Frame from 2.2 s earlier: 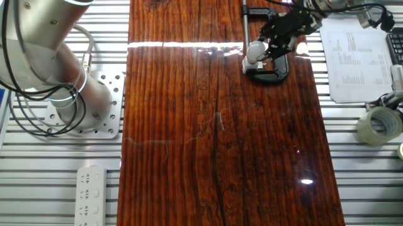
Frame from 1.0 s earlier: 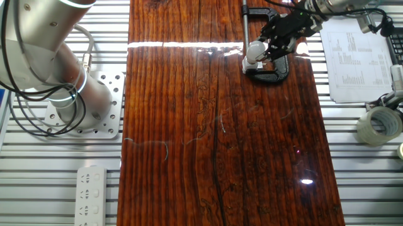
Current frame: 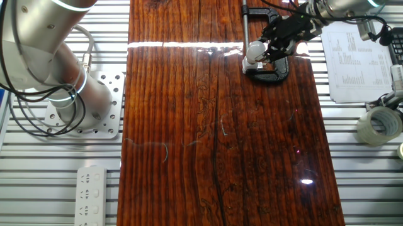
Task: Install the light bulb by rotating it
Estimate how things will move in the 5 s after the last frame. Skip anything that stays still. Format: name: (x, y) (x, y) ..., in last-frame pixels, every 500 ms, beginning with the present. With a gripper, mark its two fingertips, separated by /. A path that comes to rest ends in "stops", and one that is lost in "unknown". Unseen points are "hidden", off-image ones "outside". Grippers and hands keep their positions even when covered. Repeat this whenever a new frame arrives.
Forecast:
gripper: (256, 46)/(257, 59) (257, 43)/(258, 59) (257, 43)/(257, 59) (256, 42)/(258, 59) (255, 40)/(260, 56) (252, 37)/(262, 56) (250, 32)/(264, 52) (256, 30)/(272, 48) stops

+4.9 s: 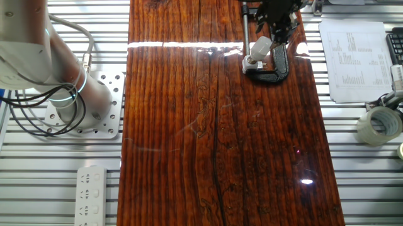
gripper: (257, 31)/(273, 48) (256, 32)/(272, 49) (256, 32)/(272, 49) (256, 34)/(270, 48) (246, 41)/(259, 55) (247, 37)/(259, 51) (245, 38)/(258, 52) (249, 35)/(260, 49) (251, 38)/(262, 51) stops

